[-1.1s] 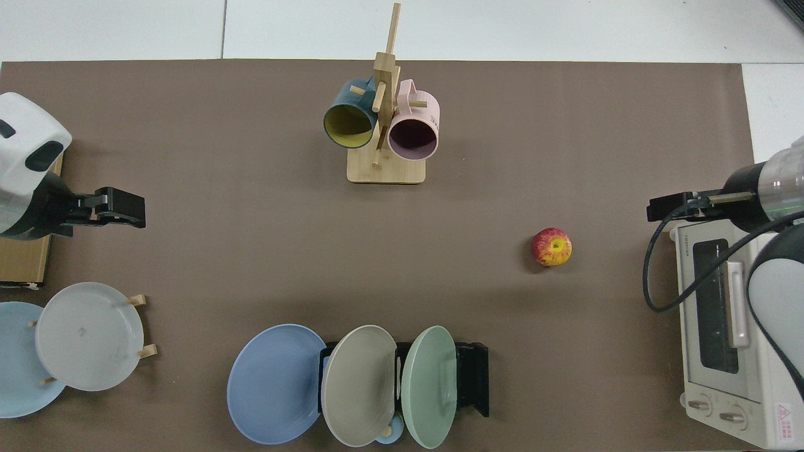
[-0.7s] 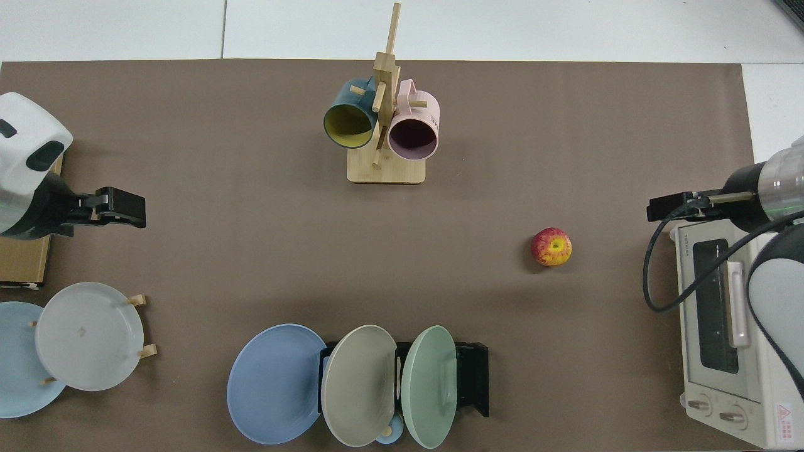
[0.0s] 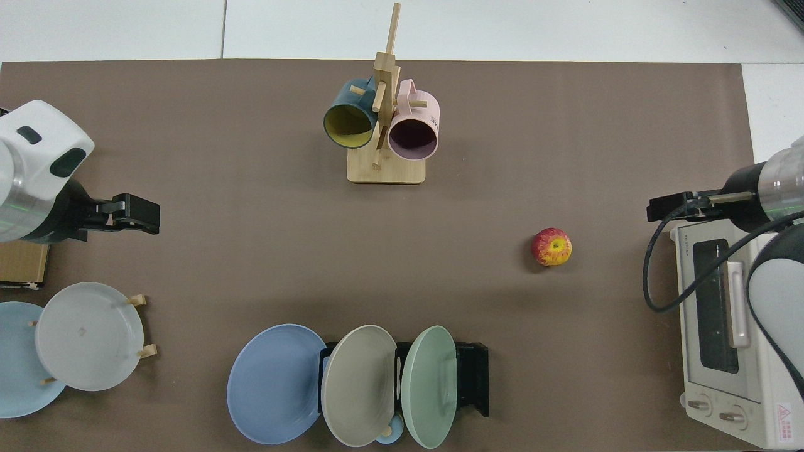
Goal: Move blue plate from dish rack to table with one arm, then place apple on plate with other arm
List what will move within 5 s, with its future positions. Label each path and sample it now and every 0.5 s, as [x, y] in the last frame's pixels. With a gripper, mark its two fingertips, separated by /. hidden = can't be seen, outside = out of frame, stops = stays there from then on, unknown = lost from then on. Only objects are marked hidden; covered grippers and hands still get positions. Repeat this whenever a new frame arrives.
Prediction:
blue plate: [276, 384] [276, 384] [276, 384] [277, 384] [276, 382] [261, 354] [264, 282] [320, 222] [375, 232] [386, 245] [386, 249]
red-yellow apple: [551, 247] [551, 247] [551, 247] [551, 247] [551, 247] [551, 247] [551, 247] [551, 247] [552, 244] [562, 235] [577, 225]
robot's left gripper: [153, 227]/[85, 235] [220, 303]/[158, 305] [264, 362]/[208, 358] [264, 368]/[220, 363] [245, 365]/[239, 364] [232, 354]/[225, 353] [192, 270]/[186, 271] [275, 230]/[271, 233] [352, 250]/[348, 252] [349, 257]/[345, 259] [353, 252]/[315, 267]
robot's right gripper: [714, 212]/[653, 215] [714, 212]/[653, 215] [714, 212]/[653, 215] [714, 212]/[653, 215] [675, 215]/[615, 218] [610, 230]/[559, 229] [584, 239]/[538, 238] [567, 247]/[523, 248] [560, 248]/[527, 248] [578, 226]/[541, 226] [597, 221]/[556, 221]

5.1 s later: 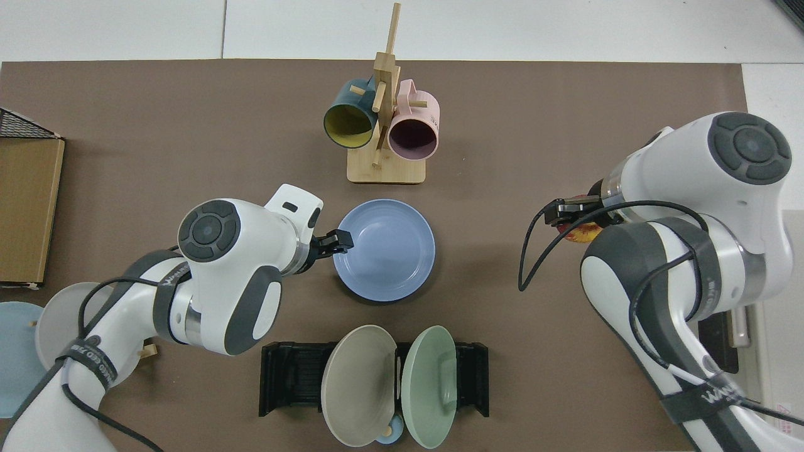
red-yellow apple: [580, 222] [548, 223] [459, 250] hidden hidden hidden [392, 256] stops
robot's left gripper: [345, 249]/[302, 265] [265, 243]/[210, 252] [149, 226]/[83, 235] [142, 228]/[74, 237] [140, 235]/[72, 244] stops
robot's right gripper: [596, 221]/[556, 221] [564, 222]/[524, 226] [477, 250]/[438, 250] [431, 260]/[395, 257] [409, 262]/[375, 258] [413, 254]/[368, 247] [503, 191]/[451, 191] [634, 167]/[580, 173] [716, 193]/[653, 197] [715, 214]/[653, 213] [711, 207]/[649, 206]

